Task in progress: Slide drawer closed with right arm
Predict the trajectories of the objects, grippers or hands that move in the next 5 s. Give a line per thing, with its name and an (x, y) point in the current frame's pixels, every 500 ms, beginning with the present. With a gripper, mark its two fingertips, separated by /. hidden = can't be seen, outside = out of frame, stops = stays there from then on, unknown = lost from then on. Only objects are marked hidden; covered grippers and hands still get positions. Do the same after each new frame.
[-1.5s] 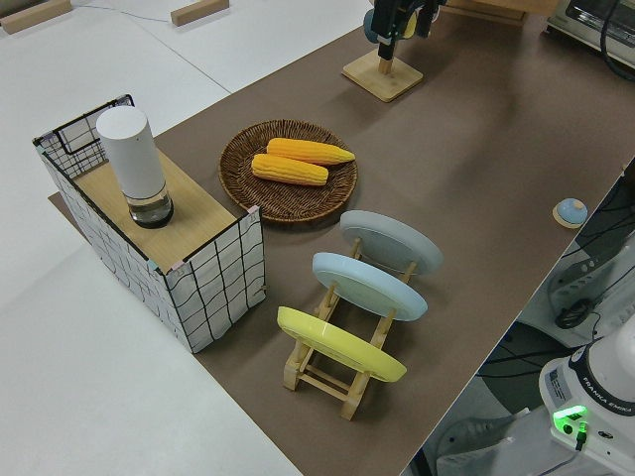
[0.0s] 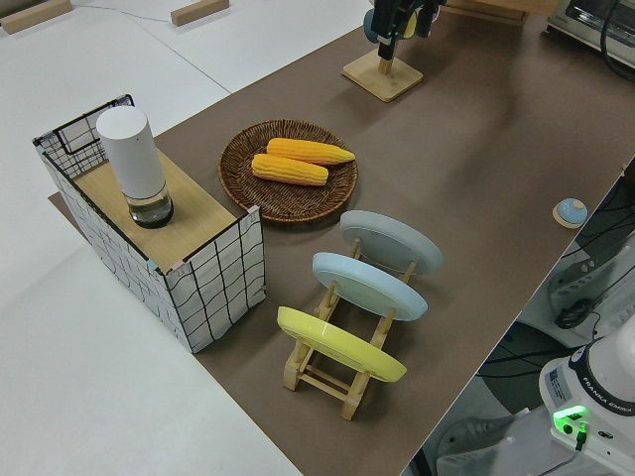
black robot gripper: outside outside outside outside outside outside outside (525, 6)/(530, 7) (511, 7)/(516, 7) outside outside

